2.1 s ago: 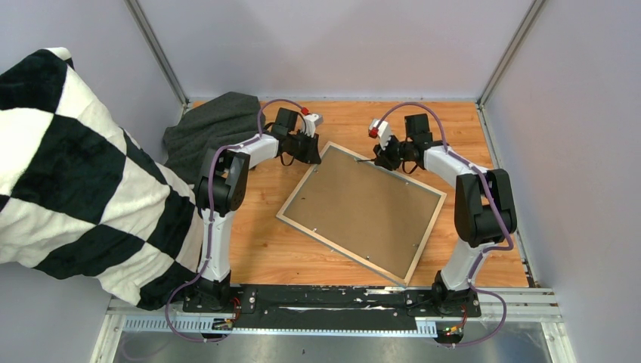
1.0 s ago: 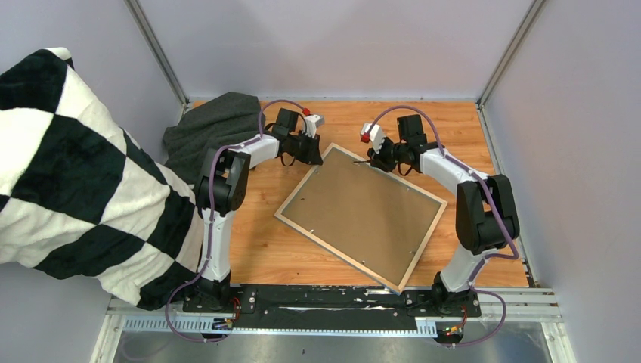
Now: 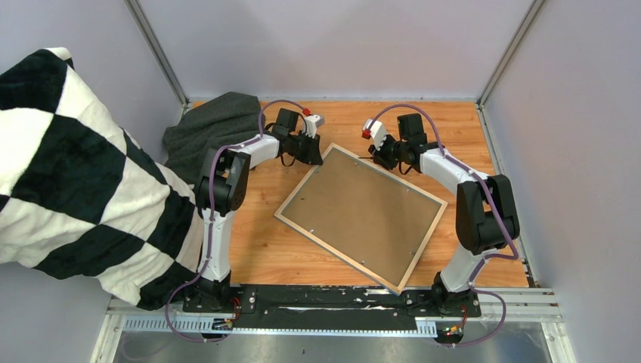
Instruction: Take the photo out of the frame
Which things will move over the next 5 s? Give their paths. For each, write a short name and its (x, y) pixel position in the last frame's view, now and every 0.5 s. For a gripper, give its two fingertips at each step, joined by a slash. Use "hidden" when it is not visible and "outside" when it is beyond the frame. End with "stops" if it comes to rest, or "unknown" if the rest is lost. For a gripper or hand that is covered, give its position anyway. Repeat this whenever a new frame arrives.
thin black screwdriver: (372, 157) (371, 158) (370, 162) (369, 165) (392, 170) (418, 174) (425, 181) (429, 189) (428, 194) stops
robot's right gripper: (374, 161)/(376, 157) (373, 162)/(376, 158) (374, 165)/(376, 161) (372, 168)/(374, 164) (373, 169)/(375, 165) (419, 174)/(422, 170) (436, 185)/(440, 182) (433, 193)/(437, 190) (431, 203)/(434, 200) stops

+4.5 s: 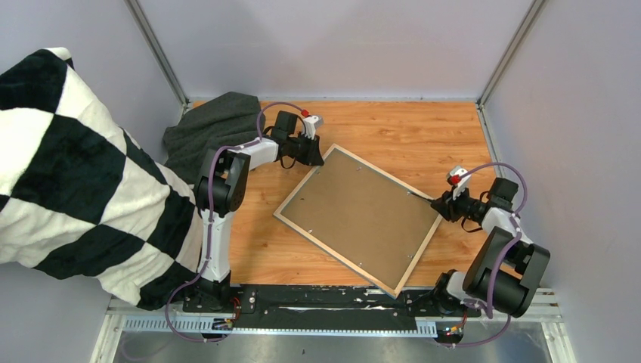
thin black screwdriver: (427, 199) (427, 199) (427, 199) (428, 198) (428, 197) (428, 195) (428, 196) (428, 197) (429, 197) (434, 193) (440, 188)
robot's right gripper: (432, 204)/(436, 201) (432, 203)/(436, 200) (432, 204)/(435, 201) (432, 204)/(435, 201) (432, 205)/(435, 202) (433, 202)/(436, 199) (432, 205)/(435, 201) (434, 203)/(436, 199) (435, 204)/(438, 200) (436, 208)/(439, 204) (446, 196)/(450, 193)

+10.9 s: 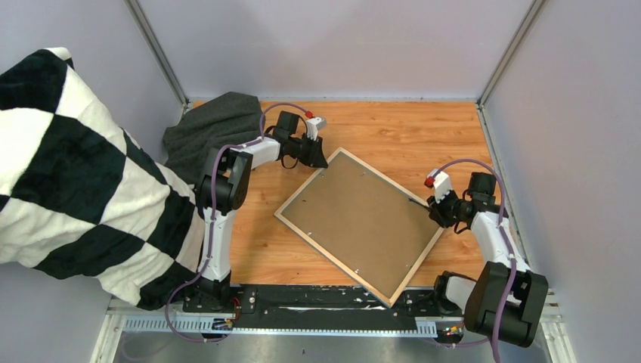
thin black screwdriver: (426, 208) (426, 208) (426, 208) (426, 208) (426, 208) (420, 208) (417, 209) (417, 210) (416, 210) (412, 208) (385, 188)
robot's right gripper: (430, 215)/(434, 212) (431, 215)/(434, 212) (433, 218)/(437, 215) (432, 219)/(436, 215) (432, 219)/(435, 215) (424, 222)/(427, 218) (424, 219)/(427, 215) (423, 220)/(427, 216) (423, 220)/(426, 217) (426, 218)/(428, 213) (415, 204)/(416, 199)

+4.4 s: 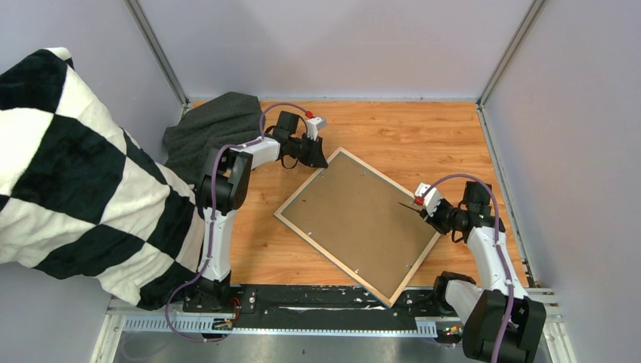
thin black screwdriver: (416, 211) (389, 191) (361, 171) (350, 166) (344, 166) (339, 166) stops
robot's right gripper: (425, 219)/(428, 214) (418, 208)/(420, 203) (377, 167)/(377, 162) (362, 169)/(361, 164) (353, 169)/(352, 164) (353, 167)/(352, 163) (353, 168)/(351, 163) (351, 169)/(349, 164) (349, 168)/(347, 163) (350, 169)/(348, 164) (354, 171)/(353, 167)

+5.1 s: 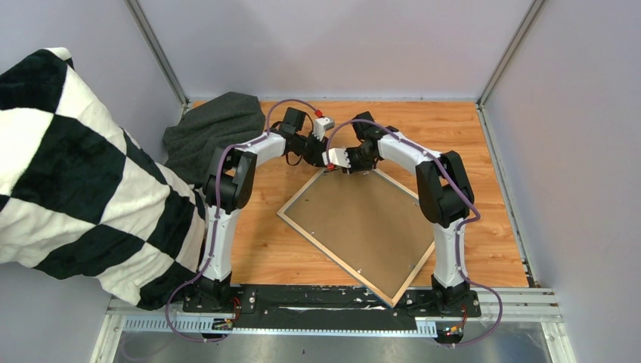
robot's right gripper: (354, 171)/(353, 167) (354, 170)/(352, 165) (350, 168)/(348, 163) (347, 166)/(344, 162) (349, 167)/(347, 163) (349, 166)/(346, 162) (342, 168)/(339, 163) (331, 178)/(327, 173) (332, 183)/(329, 179) (338, 163)/(338, 158) (339, 151)/(341, 148)

